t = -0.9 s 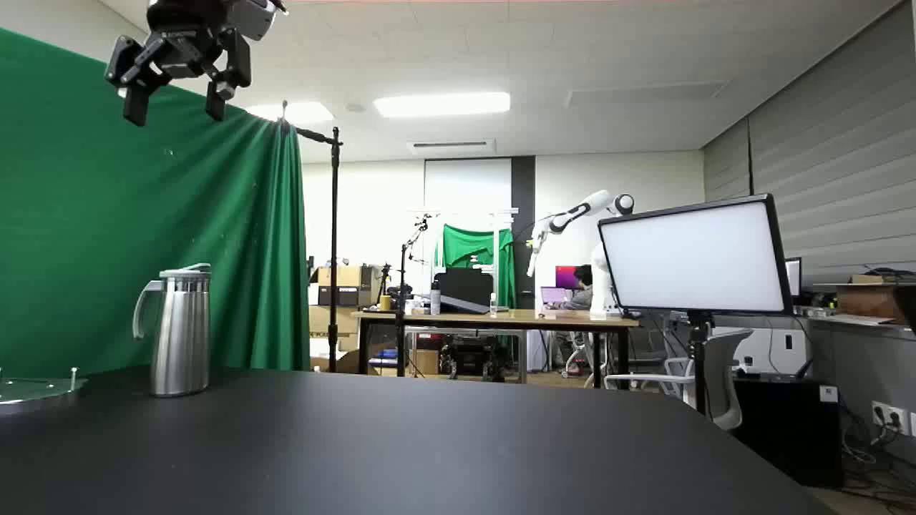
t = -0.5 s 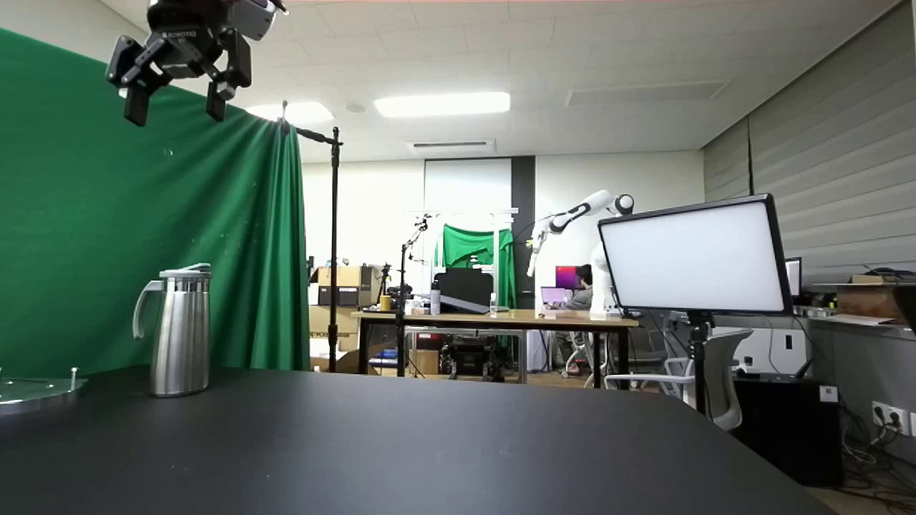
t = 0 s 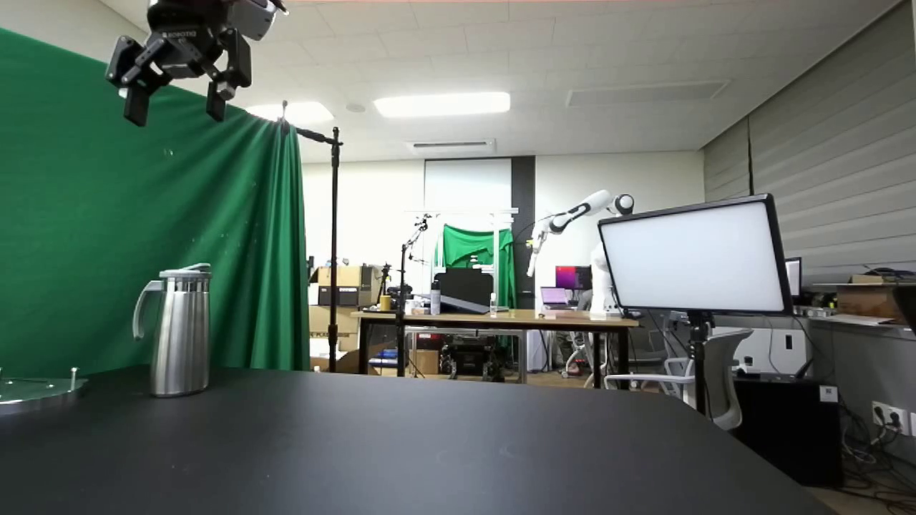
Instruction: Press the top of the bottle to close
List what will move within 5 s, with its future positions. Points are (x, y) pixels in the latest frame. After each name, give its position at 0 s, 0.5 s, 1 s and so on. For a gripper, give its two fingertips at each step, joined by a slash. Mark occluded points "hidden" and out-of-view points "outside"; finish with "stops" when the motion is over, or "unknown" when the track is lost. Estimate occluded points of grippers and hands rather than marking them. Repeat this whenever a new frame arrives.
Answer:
gripper: (213, 121)/(139, 125) (245, 149)/(178, 152) (264, 195)/(221, 195) (250, 223)/(238, 223) (233, 233)/(233, 233) (234, 233)/(233, 233) (222, 235)/(222, 235) (214, 236)/(214, 236) (212, 247)/(212, 247) (208, 255)/(207, 255) (210, 267)/(209, 267)

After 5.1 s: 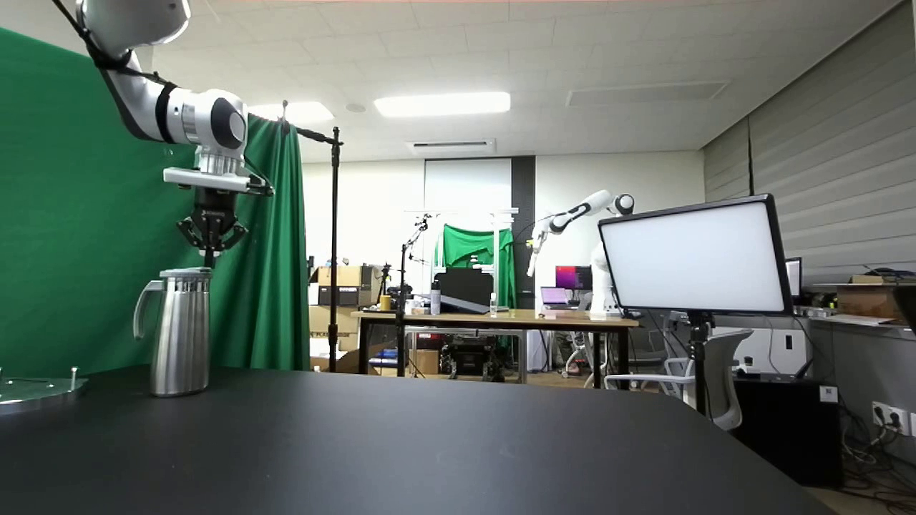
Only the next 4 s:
gripper: (211, 268)/(210, 268) (211, 269)/(211, 268) (211, 265)/(211, 265) (213, 256)/(213, 256) (213, 262)/(213, 262) (211, 268)/(211, 268) (211, 269)/(211, 269) (213, 257)/(213, 257) (221, 236)/(195, 235)

